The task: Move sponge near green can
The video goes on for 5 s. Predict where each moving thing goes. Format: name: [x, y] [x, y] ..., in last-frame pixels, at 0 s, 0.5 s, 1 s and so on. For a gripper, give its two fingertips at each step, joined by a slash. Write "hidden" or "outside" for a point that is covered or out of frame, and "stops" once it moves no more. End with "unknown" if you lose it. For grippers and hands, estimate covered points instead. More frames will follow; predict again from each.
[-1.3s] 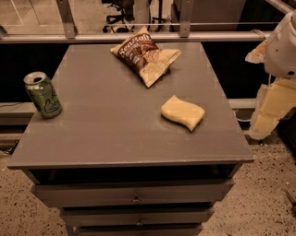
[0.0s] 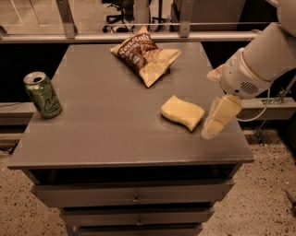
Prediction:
yellow sponge: [183, 113] [183, 113] [183, 113] [182, 110] [181, 107] [177, 103] [167, 97] [136, 82] [113, 80] [98, 84] [93, 90]
robot gripper: [206, 136]/[208, 77] [190, 137]/[194, 81] [177, 138]/[185, 87] [174, 127]/[180, 91] [172, 116]/[176, 95] [167, 107]/[169, 95] [157, 101]/[160, 89] [127, 86]/[130, 74] [105, 84]/[107, 73] [91, 89]/[93, 78] [86, 94]/[88, 83]

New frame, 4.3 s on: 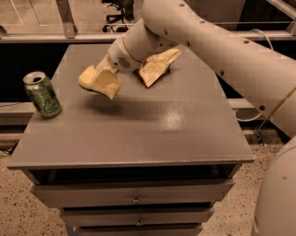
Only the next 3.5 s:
yellow sponge: [100, 83] [95, 88] [89, 93] [86, 97] stops
robot gripper: [92, 87]/[95, 76] [87, 92]/[90, 81] [82, 98]/[85, 86] [79, 102]/[82, 90] [77, 107]/[85, 81] [75, 113]/[90, 70] [99, 114]/[116, 69] [121, 115]/[141, 69]

